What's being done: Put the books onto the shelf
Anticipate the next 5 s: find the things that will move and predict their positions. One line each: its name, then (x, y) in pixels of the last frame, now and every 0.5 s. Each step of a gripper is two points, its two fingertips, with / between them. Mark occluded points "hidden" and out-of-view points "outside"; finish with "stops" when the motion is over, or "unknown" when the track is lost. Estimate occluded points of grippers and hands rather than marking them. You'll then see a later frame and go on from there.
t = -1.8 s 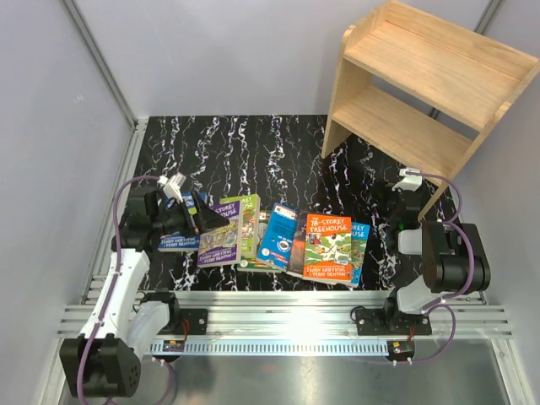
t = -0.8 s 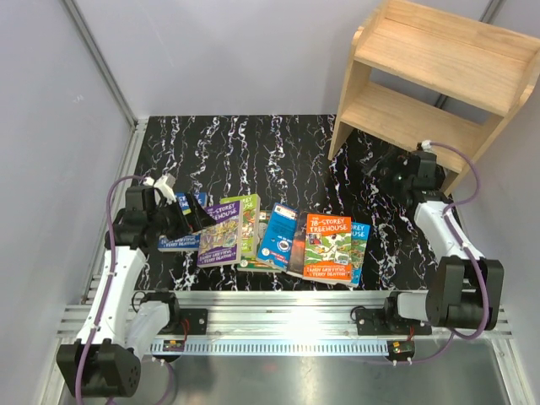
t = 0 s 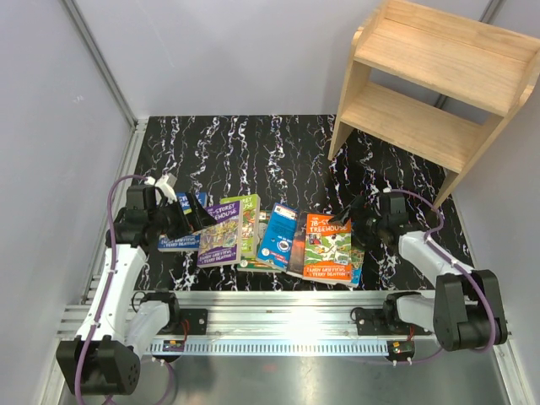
orange 78-Storey Treehouse book: (327, 247) (334, 247) (333, 240) (331, 233) (330, 226) (328, 184) (328, 148) (339, 153) (389, 111) (443, 60) (493, 35)
robot's left gripper: (194, 230)/(215, 221) (194, 230)/(215, 221) (224, 221)/(244, 215) (319, 214)/(339, 213) (332, 214)/(335, 214) (321, 164)/(324, 162) (328, 136)/(329, 133) (342, 143)/(343, 140) (333, 149)/(345, 137) (275, 183)/(290, 179) (261, 201)/(277, 199)
robot's right gripper: (330, 222)/(345, 240) (345, 233)/(350, 236) (350, 203)/(355, 207) (341, 198)/(345, 202) (340, 205)/(342, 209) (347, 192)/(356, 210) (348, 182)/(347, 204) (348, 171)/(346, 182) (360, 154)/(360, 160) (424, 76)/(426, 82) (486, 53)/(486, 62)

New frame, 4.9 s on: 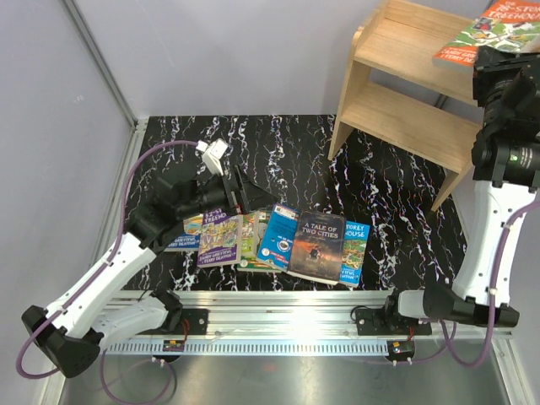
orange 78-Storey Treehouse book: (494, 30) (487, 71) (491, 73) (485, 83) (481, 90) (482, 89) (483, 88) (483, 88) (483, 88) (483, 84) (486, 77)
robot's left gripper: (262, 201)/(278, 198) (259, 203)/(275, 202) (260, 205)/(278, 203) (263, 207)/(281, 204) (263, 208)/(282, 206) (265, 209)/(283, 207) (266, 210)/(285, 207) (266, 210)/(285, 207) (268, 212)/(287, 208) (269, 212)/(288, 208) (272, 210)/(291, 206)
robot's right gripper: (482, 48)/(482, 58) (482, 79)/(477, 88) (494, 77)/(483, 90) (504, 72)/(477, 105) (486, 92)/(473, 110) (488, 90)/(483, 98) (498, 73)/(473, 108) (481, 87)/(458, 122) (468, 83)/(448, 117) (477, 64)/(457, 99) (478, 59)/(459, 94)

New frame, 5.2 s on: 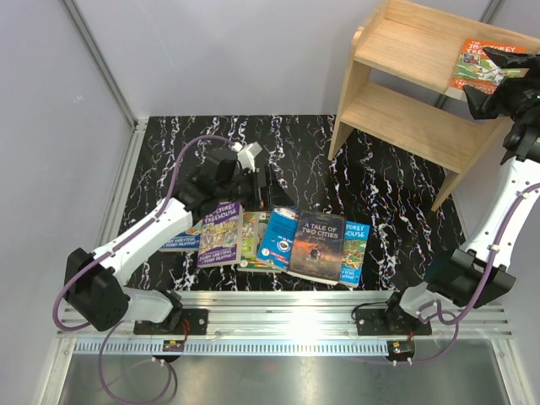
dark A Tale of Two Cities book: (316, 247) (316, 247) (316, 247) (318, 247) (321, 247) (321, 246) (325, 232) (325, 218) (323, 208) (327, 192) (332, 172)
robot's left gripper: (274, 207)/(293, 203) (274, 203)/(293, 199) (276, 211)/(297, 209) (277, 243)/(300, 242) (292, 242)/(313, 240) (297, 243)/(306, 242) (288, 243)/(304, 239) (291, 227)/(304, 218) (303, 215)/(304, 213) (317, 181)/(318, 179) (312, 176)/(313, 173)
robot's right gripper: (487, 50)/(468, 85) (504, 22)/(481, 57) (392, 109)/(391, 129) (348, 224)/(358, 249) (329, 239)/(343, 260) (334, 251)/(338, 257) (340, 234)/(340, 235) (341, 217)/(342, 218) (337, 213)/(337, 214) (334, 196)/(340, 218) (340, 183)/(339, 204)

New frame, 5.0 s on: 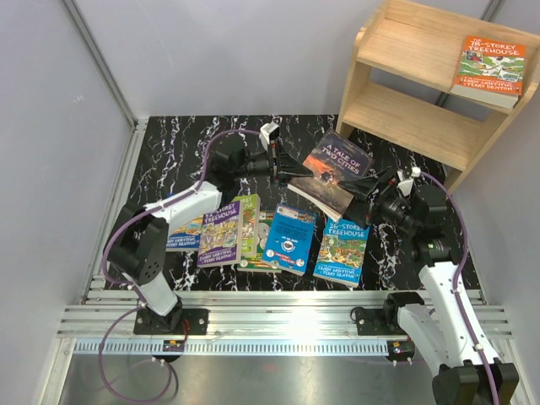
dark A Tale of Two Cities book: (331, 175) (347, 135) (383, 95) (482, 58) (499, 58) (494, 61) (490, 65) (493, 64) (492, 64) (490, 68) (490, 73)
robot's left gripper: (313, 175)/(313, 173) (311, 177)/(311, 175) (286, 174)/(296, 170) (277, 196)/(291, 190) (279, 195)/(292, 188) (279, 195)/(293, 188) (279, 196)/(293, 189) (279, 199)/(293, 191) stops
robot's right gripper: (339, 184)/(339, 205) (342, 191)/(342, 194) (380, 99)/(383, 103) (495, 55)/(491, 61) (526, 57)/(517, 68) (518, 75)/(514, 79) (515, 82)/(515, 82) (527, 72)/(523, 76) outside/(523, 78) outside/(520, 94) outside/(527, 88)

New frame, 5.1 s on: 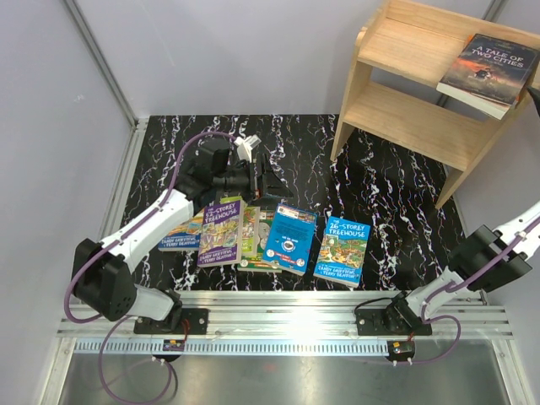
dark A Tale of Two Cities book: (489, 74) (491, 69) (492, 64) (495, 59) (501, 56) (496, 65) stops
blue book with barcode cover: (289, 240) (289, 240) (289, 240) (289, 240) (289, 240) (289, 240) (295, 242) (301, 245) (308, 247) (297, 229) (304, 188)
light blue 26-Storey Treehouse book: (342, 251) (342, 251) (342, 251) (342, 251) (342, 251) (342, 251) (345, 253) (349, 255) stops
robot's left gripper: (278, 203)/(293, 195) (278, 205)/(292, 197) (276, 208)/(291, 200) (276, 207)/(291, 199) (276, 208)/(292, 200) (273, 212)/(290, 205) (257, 236)/(279, 235) (264, 240)/(287, 242) (292, 245)/(292, 245) (274, 224)/(275, 224) (297, 189)/(297, 189)
robot's right gripper: outside/(532, 86) (462, 69)/(462, 69) (439, 90)/(439, 90) (456, 84)/(456, 84) (469, 81)/(469, 82) (418, 94)/(419, 120) (319, 201)/(334, 221) (315, 208)/(332, 226) (316, 213)/(334, 230) (316, 203)/(332, 220) (313, 183)/(323, 201)

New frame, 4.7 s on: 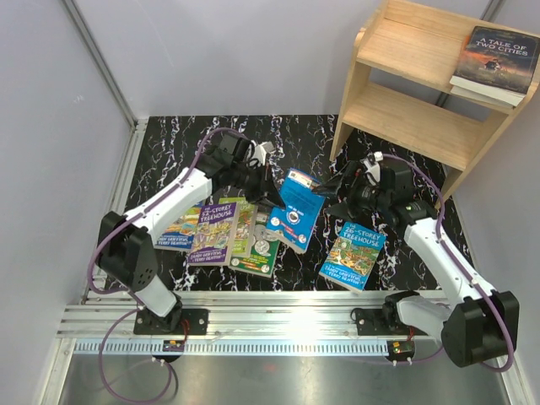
blue book with barcode cover: (296, 210) (311, 168) (315, 161) (318, 154) (320, 145) (322, 137) (336, 154) (365, 114) (456, 24) (530, 9) (505, 44)
robot's left gripper: (284, 207)/(284, 207) (296, 167)/(296, 166) (294, 158)/(294, 158) (295, 150)/(294, 150) (291, 136)/(291, 135) (297, 140)/(297, 139) (310, 156)/(315, 152) (298, 148)/(317, 142) (265, 167)/(284, 160) (257, 184)/(276, 178) (262, 179)/(280, 173)
robot's right gripper: (313, 191)/(325, 209) (316, 175)/(327, 192) (318, 170)/(323, 186) (325, 173)/(326, 186) (330, 166)/(327, 178) (336, 154)/(331, 162) (335, 169)/(335, 173) (356, 138)/(359, 141) (437, 39)/(440, 45) outside/(534, 27) (515, 51)/(509, 59)

